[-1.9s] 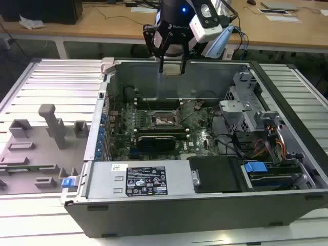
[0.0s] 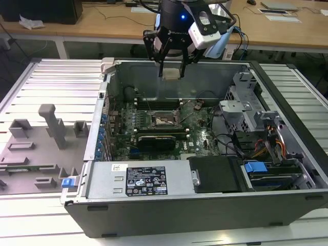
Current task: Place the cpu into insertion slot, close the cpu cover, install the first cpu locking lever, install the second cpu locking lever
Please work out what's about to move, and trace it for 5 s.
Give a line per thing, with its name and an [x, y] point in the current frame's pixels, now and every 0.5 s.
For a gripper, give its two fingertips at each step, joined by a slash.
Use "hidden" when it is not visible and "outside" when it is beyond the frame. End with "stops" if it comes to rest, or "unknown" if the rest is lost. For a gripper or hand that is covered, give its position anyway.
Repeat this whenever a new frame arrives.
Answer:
silver cpu chip: [171, 74] [171, 75] [171, 76] [171, 78] [171, 79] [171, 80] [171, 81] [170, 86] [170, 90] stops
gripper: [180, 76]/[162, 76] [180, 78]/[162, 77] [180, 79]/[162, 78] [180, 81]/[162, 80] [180, 82]/[162, 81] [179, 83]/[162, 82] [179, 85]/[162, 84] [179, 89]/[162, 88] [178, 93]/[161, 92] [178, 95]/[161, 94] [178, 96]/[162, 93]

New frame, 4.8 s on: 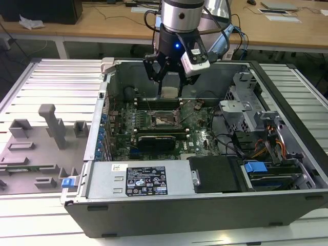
silver cpu chip: [170, 92] [170, 93] [170, 94] [170, 94] [170, 95] [170, 96] [170, 96] [170, 97] [170, 98] stops
gripper: [178, 95]/[162, 94] [179, 96]/[162, 93] [179, 98]/[163, 93] [179, 99]/[163, 93] [179, 100]/[164, 93] [179, 101]/[165, 93] [179, 102]/[167, 93] [179, 102]/[167, 93] [178, 104]/[169, 94] [177, 106]/[170, 95] [177, 108]/[171, 97]

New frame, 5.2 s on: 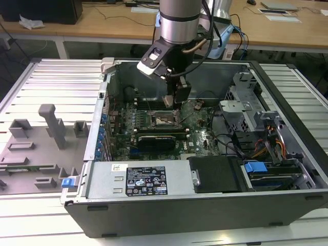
silver cpu chip: [171, 100] [172, 101] [172, 101] [172, 103] [171, 106] [170, 108] [168, 112] [168, 113] [167, 115] stops
gripper: [176, 108]/[172, 97] [176, 109]/[173, 98] [175, 110]/[173, 98] [174, 111]/[174, 100] [173, 113]/[172, 102] [171, 115]/[170, 104] [170, 118]/[168, 107] [169, 121]/[167, 110] [168, 122]/[167, 111] stops

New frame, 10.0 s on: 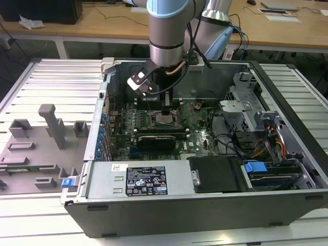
gripper: [166, 114]/[166, 114] [166, 110]/[166, 110] [167, 106]/[167, 106] [167, 106]/[167, 106] [167, 106]/[167, 106] [167, 106]/[167, 106] [167, 105]/[167, 105] [167, 104]/[167, 104] [167, 103]/[167, 103] [167, 103]/[167, 103] [170, 103]/[170, 103]

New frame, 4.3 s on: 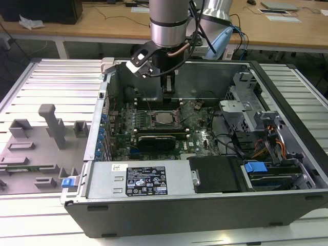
gripper: [167, 103]/[167, 103] [168, 103]/[168, 103] [173, 103]/[173, 103] [178, 103]/[178, 103] [190, 103]/[190, 103] [196, 103]/[196, 103] [200, 105]/[200, 104] [200, 108]/[200, 107] [199, 109]/[199, 109] [197, 109]/[197, 109] [195, 109]/[194, 109]

